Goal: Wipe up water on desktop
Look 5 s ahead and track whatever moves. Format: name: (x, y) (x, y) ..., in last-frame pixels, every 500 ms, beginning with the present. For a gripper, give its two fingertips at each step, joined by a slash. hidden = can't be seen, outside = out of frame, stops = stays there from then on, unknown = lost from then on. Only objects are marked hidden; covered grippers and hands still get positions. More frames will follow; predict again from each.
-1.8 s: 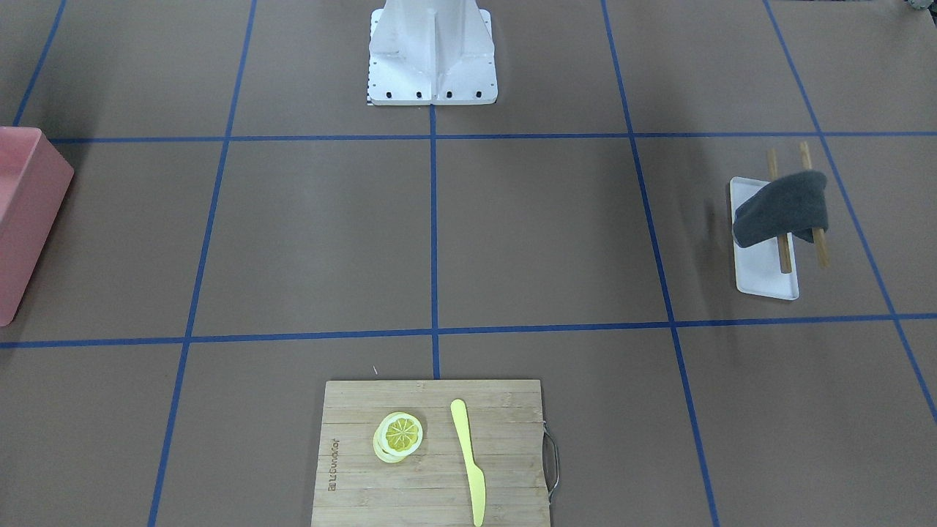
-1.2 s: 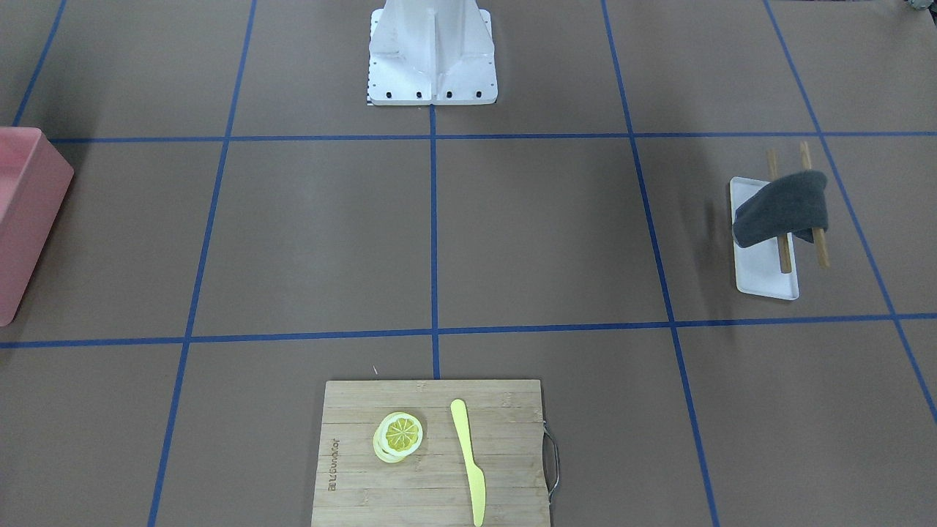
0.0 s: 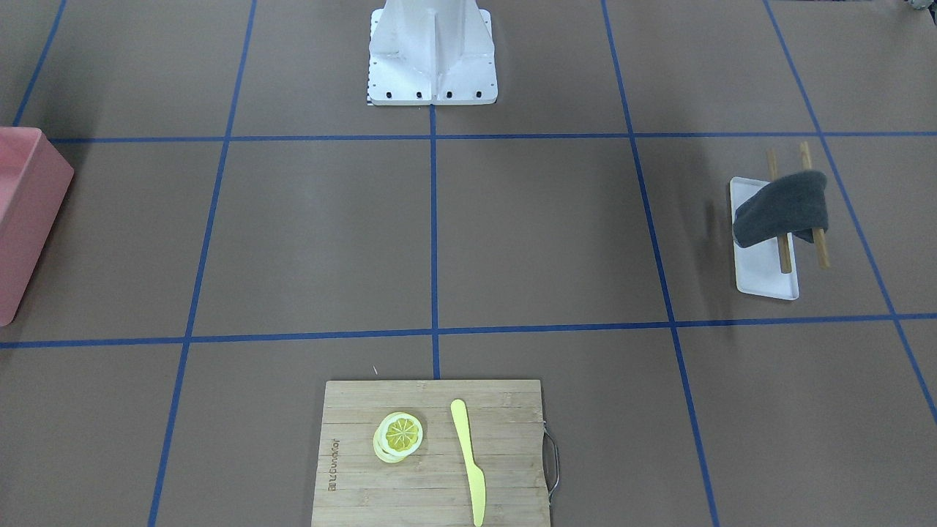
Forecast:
grey and pink cloth: (782, 208) (782, 208) (782, 208) (782, 208) (782, 208) (782, 208) (782, 208) (787, 217) (793, 227) (798, 237) (716, 230)
robot's left gripper: outside (926, 210)/(870, 192) (873, 207)/(829, 190) (854, 210)/(816, 194) (836, 211)/(815, 201) (830, 211)/(810, 202) (826, 210)/(811, 203) (821, 207)/(816, 205) (825, 198)/(822, 197) (832, 215)/(830, 214) (796, 223)/(794, 222)

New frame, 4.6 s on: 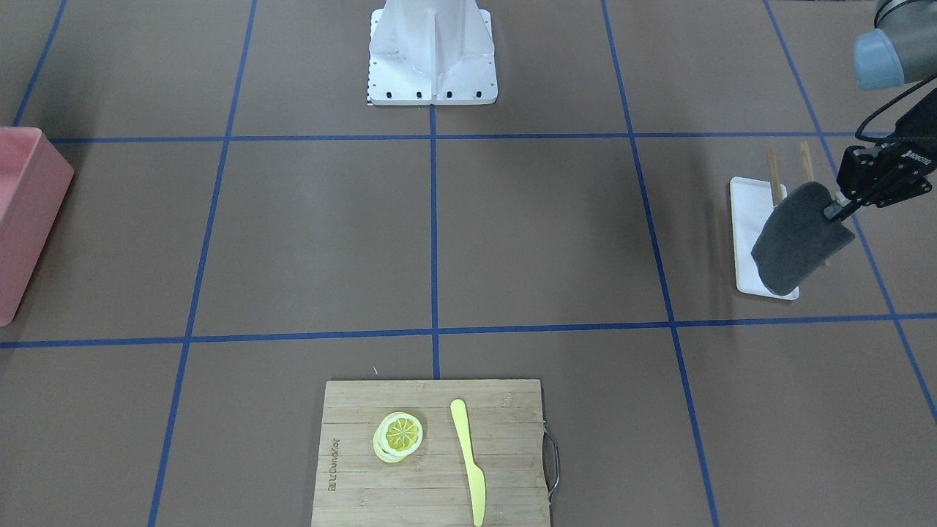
grey and pink cloth: (799, 239) (700, 229) (601, 219) (522, 208) (463, 198) (404, 187) (392, 179) (386, 174) stops
robot's left gripper: (830, 218)/(828, 217) (781, 221)/(779, 221) (645, 206)/(644, 206) (513, 180)/(511, 180) (457, 180)/(455, 179) (415, 168)/(414, 168) (402, 160)/(400, 159) (399, 153)/(397, 153) stops
robot's right gripper: outside outside outside (127, 221)/(58, 254) (269, 209)/(209, 240) (363, 183)/(310, 206) (391, 165)/(342, 186) (390, 170)/(350, 187) (381, 179)/(360, 188) (377, 181)/(364, 186) (370, 183)/(370, 183)

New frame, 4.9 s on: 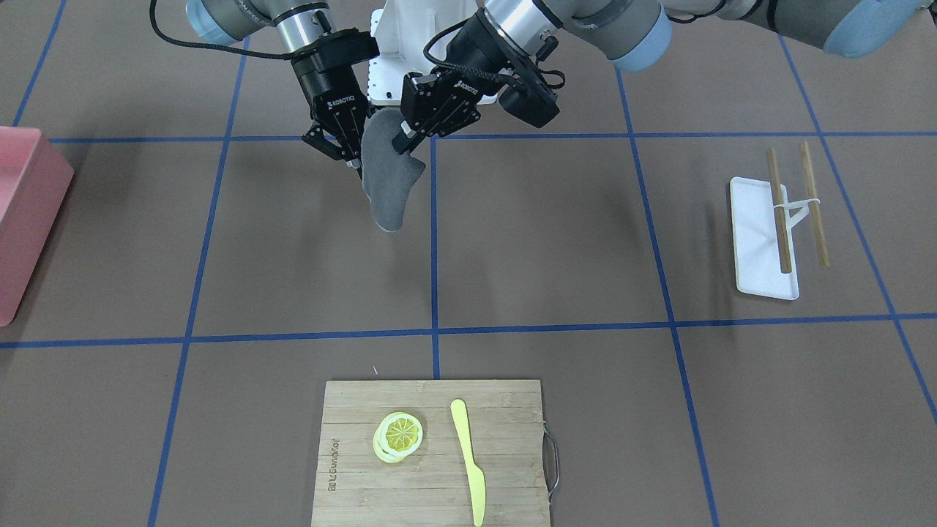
grey and pink cloth: (391, 168) (392, 173) (393, 178) (409, 208) (429, 247) stops
robot's left gripper: (401, 150)/(399, 149) (402, 151)/(401, 150) (405, 154)/(404, 154) (422, 164)/(419, 163) (466, 168)/(424, 152) (476, 172)/(431, 156) (557, 198)/(508, 179) (731, 220)/(678, 195) outside/(881, 210) outside outside
robot's right gripper: (372, 182)/(368, 184) (368, 184)/(368, 184) (365, 183)/(365, 183) (363, 183)/(363, 183) (361, 183)/(361, 183) (352, 193)/(352, 193) (356, 204)/(336, 210) (374, 212)/(316, 222) (395, 232)/(341, 238) (402, 254)/(355, 255) (398, 255)/(359, 256)

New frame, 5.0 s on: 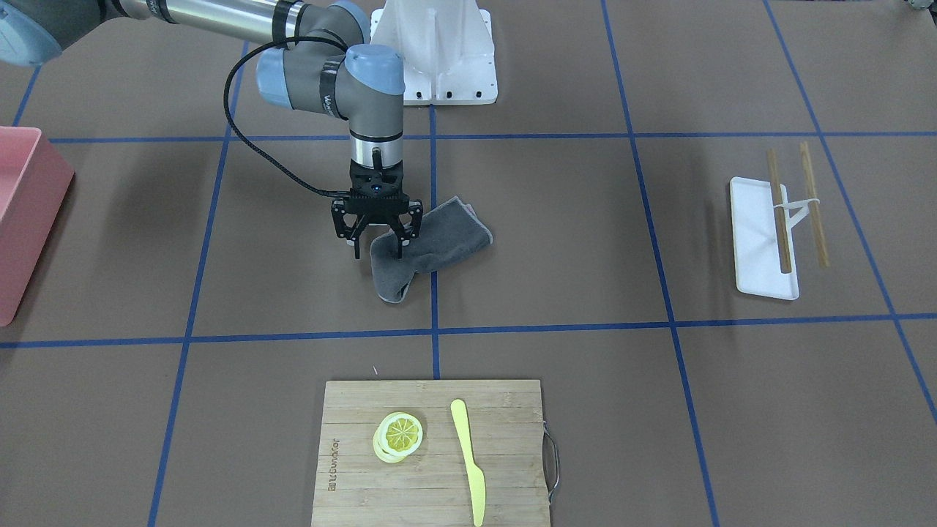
grey and pink cloth: (427, 247) (428, 247) (407, 245) (341, 240) (276, 234) (268, 234) (304, 239) (352, 246) (370, 248) (288, 233) (207, 218)
robot's right gripper: (398, 255)/(359, 255) (387, 256)/(376, 256) (373, 244)/(371, 244) (318, 213)/(317, 213) (234, 206)/(232, 206) (210, 191)/(209, 191) (337, 220)/(336, 219) (425, 232)/(424, 232) (338, 223)/(337, 223) (211, 196)/(210, 195) (151, 190)/(149, 190)

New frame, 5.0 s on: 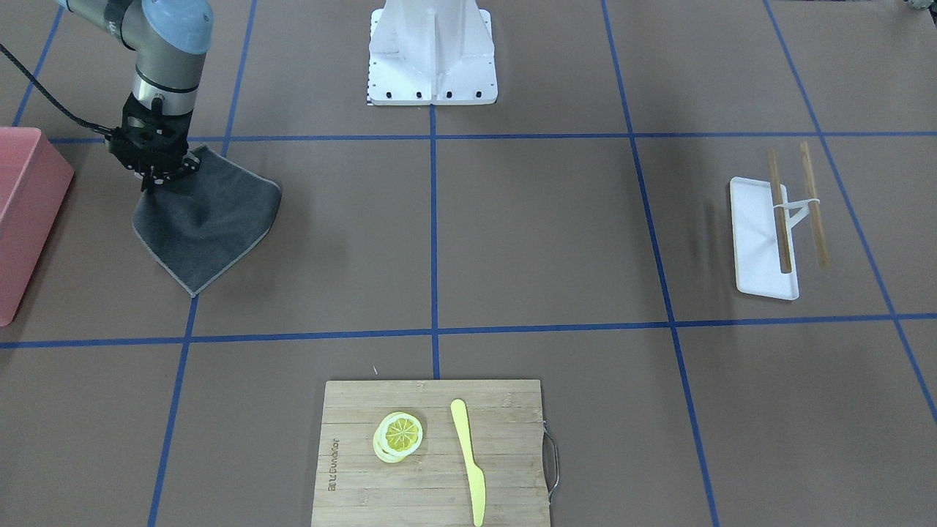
grey and pink cloth: (206, 218) (257, 233) (354, 240) (406, 230) (356, 197) (228, 151) (100, 105) (31, 91) (12, 108) (7, 136) (8, 149)
robot's right gripper: (150, 190)/(149, 189) (282, 215)/(281, 215) (394, 219)/(393, 218) (451, 190)/(450, 190) (329, 153)/(328, 153) (154, 112)/(153, 112) (29, 46)/(28, 46) outside outside outside outside

